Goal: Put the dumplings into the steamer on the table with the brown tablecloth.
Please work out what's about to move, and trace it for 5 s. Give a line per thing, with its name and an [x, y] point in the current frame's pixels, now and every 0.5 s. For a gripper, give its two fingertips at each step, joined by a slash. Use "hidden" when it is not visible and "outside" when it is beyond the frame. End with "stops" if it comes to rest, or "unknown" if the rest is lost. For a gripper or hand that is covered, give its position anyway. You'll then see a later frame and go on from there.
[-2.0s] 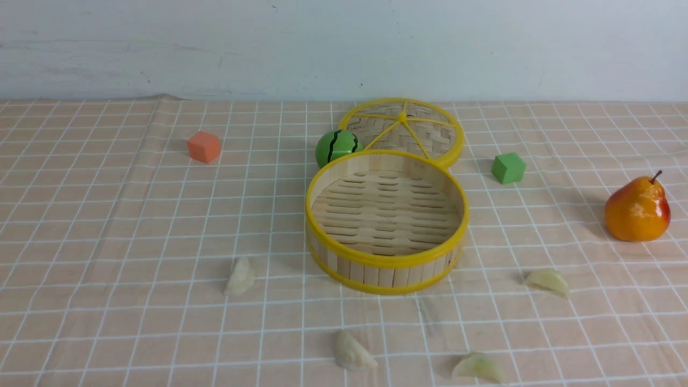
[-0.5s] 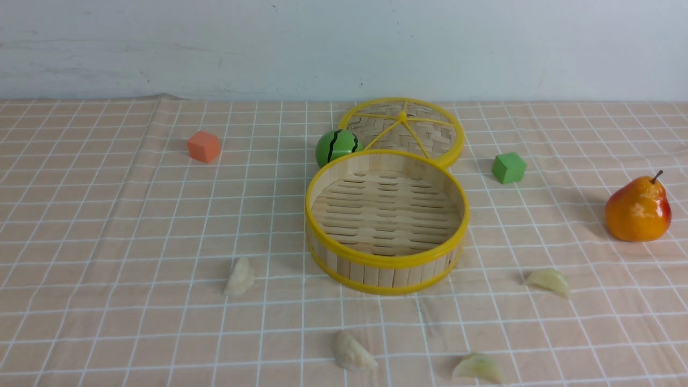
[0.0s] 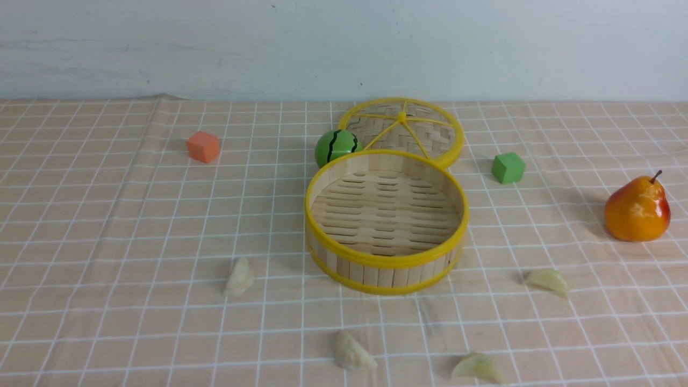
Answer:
white dumpling: [240, 277] [240, 277] [240, 277] [240, 277] [255, 261] [294, 220] [333, 179] [387, 179] [391, 199] [393, 206] [393, 206]
robot's left gripper: outside outside [37, 358]/[42, 356] [35, 344]/[35, 344] [176, 281]/[202, 286] [229, 278]/[262, 287] [258, 201]/[278, 206] [394, 190]/[413, 194] [383, 198]/[418, 205] [358, 99]/[413, 119] [313, 328]/[307, 386]

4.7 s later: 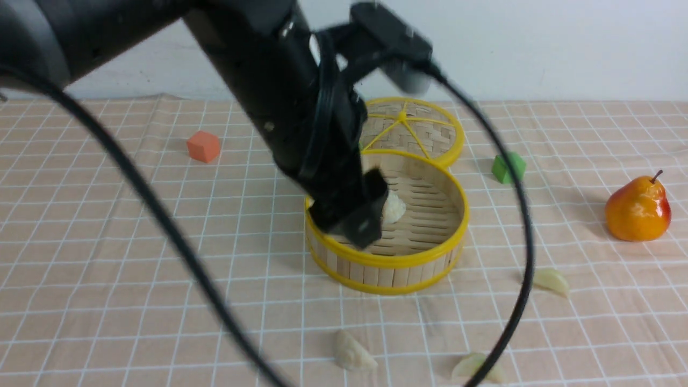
white dumpling: [354, 352] [354, 352] [358, 356] [364, 363] hidden hidden hidden hidden [349, 202] stops
pale green dumpling: [478, 368] [478, 368] [478, 368] [478, 368] [478, 368] [478, 368] [478, 368] [478, 368] [478, 368] [430, 274] [397, 221]
robot's left gripper: [336, 190]/[367, 238] [337, 324]/[331, 378] [356, 338]/[349, 385] [367, 336]/[374, 364] [362, 168]/[388, 179] [345, 199]/[368, 207] [306, 110]/[352, 121] outside [84, 213]/[84, 213] outside outside
robot's right gripper: outside outside outside outside outside outside [636, 324]/[650, 314] [496, 350]/[504, 337] [465, 375]/[487, 335] [444, 295]/[456, 282] [371, 226]/[386, 220]

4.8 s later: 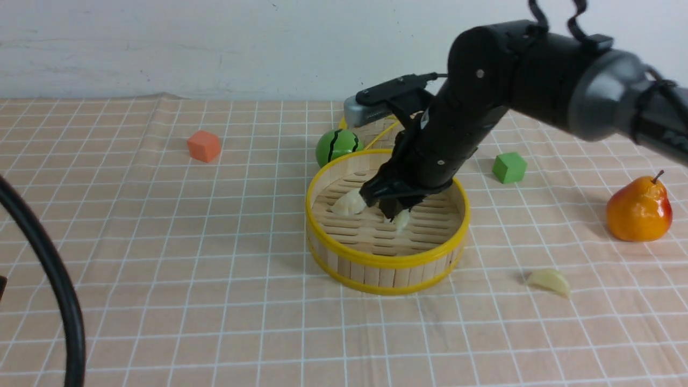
pale green dumpling: [401, 218] [391, 225] [381, 232] [375, 236] stops
pale green dumpling: [548, 282] [548, 282] [548, 282] [526, 272] [470, 247] [415, 223] stops
robot's right gripper: [385, 210]/[401, 203] [362, 237]/[391, 224] [465, 179]/[503, 154] [539, 293]/[566, 269] [528, 265]/[541, 254] [404, 219]/[420, 210] [400, 203]/[437, 188] [447, 107]/[448, 106] [562, 192]/[562, 192] [618, 303]/[619, 301] [686, 304]/[687, 303]

